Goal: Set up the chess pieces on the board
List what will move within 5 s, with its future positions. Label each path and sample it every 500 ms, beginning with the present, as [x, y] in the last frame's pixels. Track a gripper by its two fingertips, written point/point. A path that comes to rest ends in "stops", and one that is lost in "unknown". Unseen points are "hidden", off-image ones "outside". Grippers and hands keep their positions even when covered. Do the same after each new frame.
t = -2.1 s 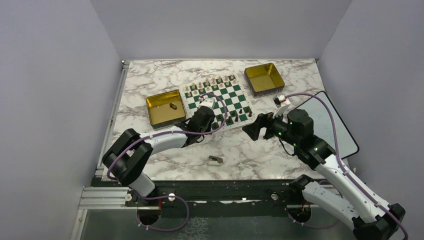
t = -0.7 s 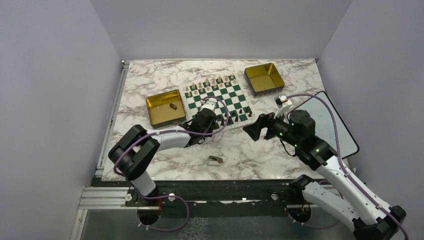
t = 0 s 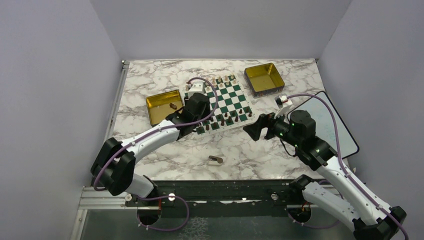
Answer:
dark brown chess piece: [173, 106] hidden [173, 106] [173, 106] [173, 106] [173, 106] [172, 104] [170, 94] [184, 106] [187, 109] [187, 109]
robot's left gripper: [197, 110]/[208, 110] [171, 99]/[178, 95] [164, 101]/[167, 97] [167, 107]/[170, 103] [168, 107]/[172, 103] [170, 106]/[171, 105] [169, 103]/[170, 101] [169, 95]/[169, 93] [183, 106]/[183, 104] [186, 107]/[186, 105] [187, 108]/[187, 107]
robot's right gripper: [244, 127]/[259, 121] [245, 126]/[260, 121] [244, 127]/[259, 121] [243, 127]/[258, 122] [243, 127]/[259, 121] [244, 126]/[259, 121] [242, 123]/[255, 120] [229, 110]/[239, 110] [204, 105]/[209, 103] [186, 111]/[191, 108] [187, 108]/[188, 107]

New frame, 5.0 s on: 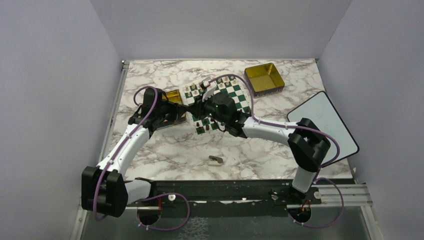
dark brown chess piece: [187, 109] [187, 109] [187, 109] [188, 108] [197, 107] hidden [242, 111] stops
robot's left gripper: [187, 108]/[187, 107] [187, 109]/[187, 107] [187, 109]/[187, 107] [187, 111]/[188, 104] [182, 115]/[188, 98] [170, 106]/[187, 102] [171, 109]/[189, 113] [168, 109]/[187, 113] stops
robot's right gripper: [187, 108]/[188, 107] [186, 109]/[190, 106] [186, 109]/[190, 107] [187, 109]/[188, 108] [207, 101]/[208, 101] [242, 100]/[243, 99] [243, 111]/[244, 110] [244, 114]/[245, 113] [244, 114]/[245, 114] [243, 115]/[244, 115] [240, 113]/[244, 111]

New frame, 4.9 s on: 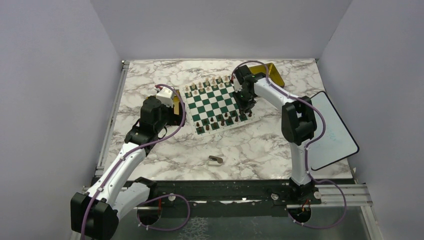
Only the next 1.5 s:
robot's left gripper: [166, 108]/[185, 112] [169, 106]/[188, 109] [181, 102]/[197, 106] [175, 104]/[192, 108]
robot's right gripper: [241, 114]/[244, 112] [240, 102]/[248, 99] [248, 110]/[265, 108] [257, 112]/[274, 110]

